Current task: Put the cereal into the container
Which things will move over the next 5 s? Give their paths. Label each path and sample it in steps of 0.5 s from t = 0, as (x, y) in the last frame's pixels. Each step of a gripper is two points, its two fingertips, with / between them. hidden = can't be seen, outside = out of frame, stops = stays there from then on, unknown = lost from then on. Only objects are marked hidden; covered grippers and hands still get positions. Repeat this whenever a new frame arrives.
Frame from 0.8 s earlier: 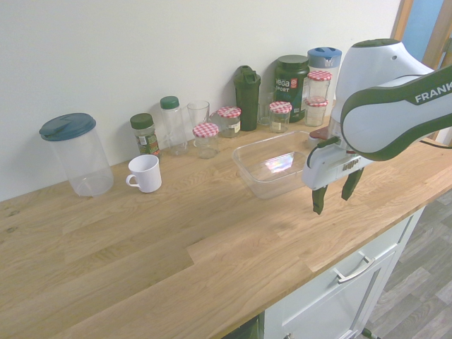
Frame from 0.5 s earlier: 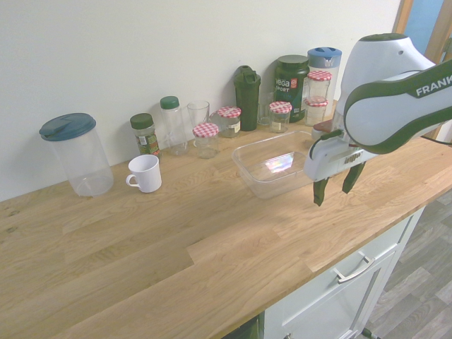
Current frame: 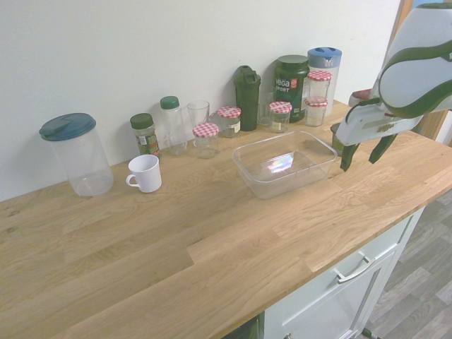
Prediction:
small green cereal cup: (345, 139) (345, 139) (345, 139) (345, 139) (345, 138) (345, 137) (347, 132) (352, 105) (311, 118) (295, 131) (287, 144)
robot gripper: (344, 170)/(371, 162) (362, 148)/(390, 143) (349, 148)/(376, 145) (340, 147)/(365, 145) (333, 146)/(357, 144) (332, 144)/(355, 143) (334, 139)/(357, 137) (338, 113)/(365, 111) (298, 126)/(325, 122) (282, 140)/(309, 135) (276, 153)/(301, 148)

